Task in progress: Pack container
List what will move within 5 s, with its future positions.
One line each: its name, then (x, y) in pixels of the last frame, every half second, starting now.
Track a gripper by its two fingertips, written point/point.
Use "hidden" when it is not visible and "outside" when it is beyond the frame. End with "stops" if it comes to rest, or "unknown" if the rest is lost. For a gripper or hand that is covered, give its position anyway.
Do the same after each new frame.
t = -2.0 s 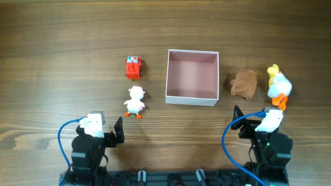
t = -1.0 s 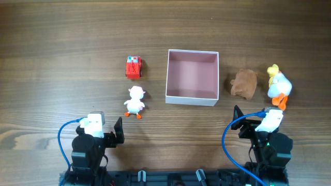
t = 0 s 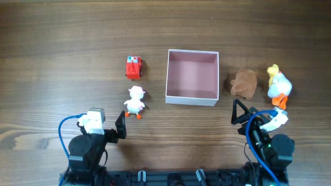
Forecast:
brown plush animal: (244, 84) (244, 84) (244, 84) (245, 78) (201, 70) (182, 71) (179, 71) stops
white plush duck with yellow hat: (279, 86) (279, 86) (279, 86) (279, 86) (279, 86) (279, 86) hidden (263, 74) (227, 59) (198, 72) (198, 73)
robot's left gripper: (97, 110)/(123, 112) (93, 88)/(121, 88) (98, 85)/(122, 80) (98, 85)/(122, 81) (98, 86)/(122, 81) (98, 86)/(122, 81) (98, 86)/(122, 81) (98, 86)/(122, 81) (98, 86)/(122, 81) (98, 86)/(122, 81) (104, 85)/(127, 80)
robot's right gripper: (235, 101)/(250, 107) (241, 67)/(265, 74) (238, 70)/(260, 79) (246, 77)/(247, 78) (197, 59)/(199, 59) (176, 67)/(194, 67) (276, 60)/(298, 76) (273, 82)/(276, 85) (207, 64)/(211, 65) (191, 68)/(210, 72) (269, 58)/(289, 78)

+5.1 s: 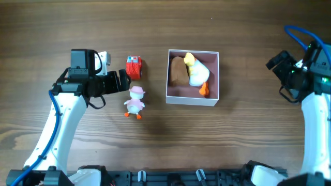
red toy truck: (134, 67) (134, 67) hidden hidden (134, 67) (134, 67) (134, 67) (134, 67) (134, 67) (137, 64) (154, 54)
small duck toy with pink hat: (135, 102) (135, 102) (135, 102) (134, 102) (171, 87) (200, 82) (205, 90) stops
robot's left gripper: (108, 84)/(130, 80) (123, 86)/(148, 88) (130, 96)/(143, 97) (138, 94)/(138, 94) (170, 73)/(170, 73) (212, 78)/(213, 81) (202, 78)/(212, 100) (154, 53)/(175, 68) (125, 72)/(144, 70) (129, 70)/(141, 69) (157, 58)/(170, 66)
robot's right gripper: (271, 62)/(288, 83) (261, 70)/(277, 90) (261, 70)/(276, 90) (260, 70)/(276, 90) (260, 70)/(276, 91) (260, 72)/(275, 93) stops

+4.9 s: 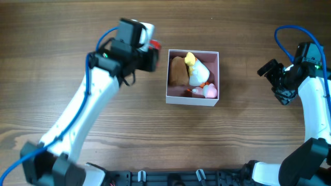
red toy truck: (151, 51) (167, 66) (183, 81) (187, 88) (184, 89) stops
robot's left gripper: (142, 54)/(156, 57) (185, 73)/(190, 86) (187, 65)/(199, 88) (193, 83)/(193, 84) (185, 69)/(201, 89) (124, 52)/(155, 64) (63, 73)/(99, 65) (63, 76)/(100, 68) stops
robot's right gripper: (259, 73)/(275, 94) (259, 74)/(275, 95) (259, 75)/(275, 96) (259, 75)/(275, 96) (258, 77)/(274, 97) (257, 65)/(276, 81) (252, 74)/(282, 72) (249, 69)/(276, 69) (249, 70)/(279, 68) (232, 109)/(260, 100) (219, 114)/(243, 102)

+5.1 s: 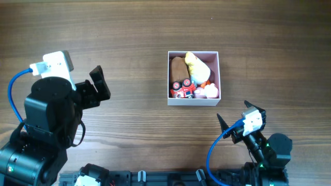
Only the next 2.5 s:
robot's left gripper: (63, 76)/(100, 68) (63, 79)/(99, 71) (75, 107)/(100, 98) (94, 112)/(117, 108) stops

